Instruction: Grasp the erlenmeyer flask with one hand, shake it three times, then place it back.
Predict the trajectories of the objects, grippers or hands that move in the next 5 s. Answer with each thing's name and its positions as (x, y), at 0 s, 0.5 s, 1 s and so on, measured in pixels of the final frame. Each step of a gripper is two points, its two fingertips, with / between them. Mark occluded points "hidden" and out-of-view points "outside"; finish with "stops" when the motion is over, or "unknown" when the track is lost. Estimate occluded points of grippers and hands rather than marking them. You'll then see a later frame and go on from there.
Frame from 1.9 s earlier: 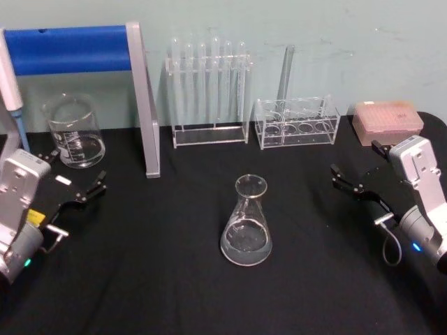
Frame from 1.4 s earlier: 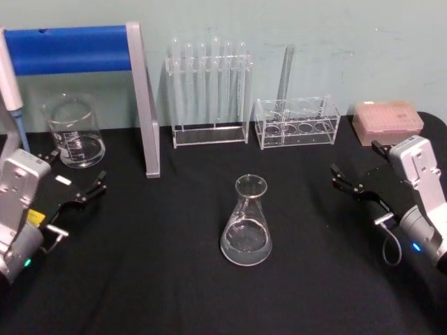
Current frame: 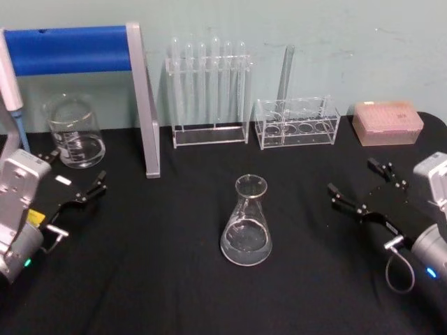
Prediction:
glass erlenmeyer flask: (247, 224) (247, 224) (247, 224) (247, 224) (247, 224) (247, 224) (247, 224) (248, 223) (251, 216) (258, 198) (264, 191)
robot's right gripper: (332, 187)/(370, 163) (295, 205)/(329, 178) (265, 214)/(295, 184) (244, 215)/(272, 184) (234, 210)/(262, 179) (230, 206)/(258, 176) (231, 204)/(257, 177) (237, 197)/(251, 183) (239, 194)/(253, 181) (250, 170)/(264, 156) (256, 163)/(271, 149)

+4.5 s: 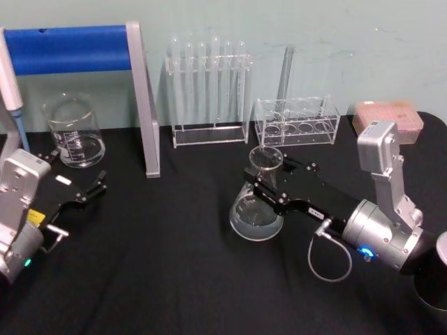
glass erlenmeyer flask: (258, 198) (264, 191) (255, 194) (232, 204) (198, 231) (227, 206) (285, 172) (311, 159) (291, 169) (242, 195) (228, 206)
robot's right gripper: (250, 170)/(264, 156) (256, 163)/(271, 149) (255, 162)/(270, 149) (222, 177)/(237, 162) (181, 206)/(195, 188) (212, 180)/(227, 165) (285, 135)/(303, 126) (321, 124)/(340, 118) (283, 139)/(301, 130) (228, 167)/(244, 154) (199, 192)/(214, 176)

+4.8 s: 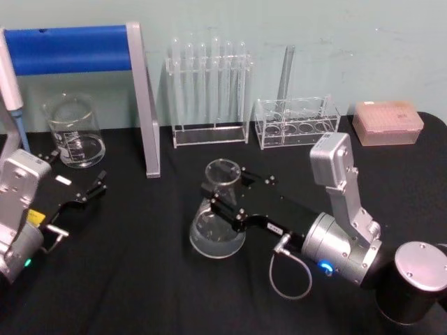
glass erlenmeyer flask: (219, 212) (243, 196) (267, 181) (286, 169) (284, 171) (270, 181) (240, 202) (222, 213) (254, 188) (294, 168) (316, 162)
robot's right gripper: (206, 186)/(221, 171) (197, 194)/(211, 178) (236, 163)/(252, 151) (291, 134)/(309, 126) (304, 131)/(322, 123) (253, 155)/(270, 144) (211, 185)/(226, 170) (205, 189)/(220, 173) (245, 158)/(261, 146) (292, 137)/(309, 128) (312, 132)/(330, 125)

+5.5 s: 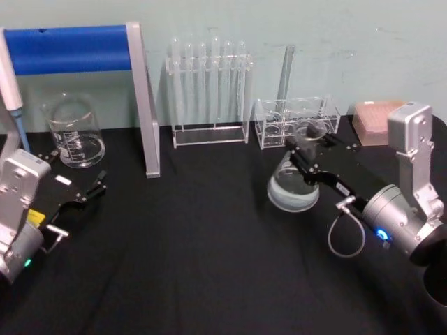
glass erlenmeyer flask: (298, 170) (265, 188) (257, 191) (258, 191) (257, 200) (254, 209) (253, 214) stops
robot's right gripper: (291, 140)/(308, 130) (255, 159)/(272, 147) (247, 162)/(263, 149) (249, 162)/(265, 150) (247, 172)/(263, 160) (243, 182)/(258, 171) (241, 187)/(257, 175) (241, 188)/(256, 177) (241, 190)/(257, 178) (234, 196)/(265, 172) (233, 197)/(266, 172)

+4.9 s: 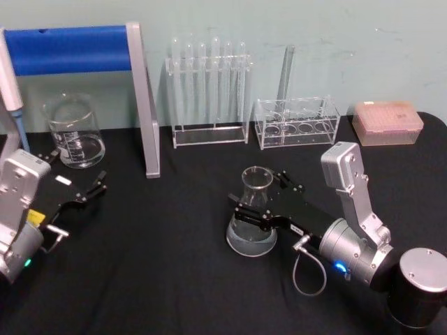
robot's right gripper: (233, 197)/(266, 172) (238, 202)/(271, 176) (253, 217)/(286, 189) (277, 218)/(311, 192) (307, 188)/(345, 168) (312, 171)/(352, 149) (314, 167)/(354, 143) stops

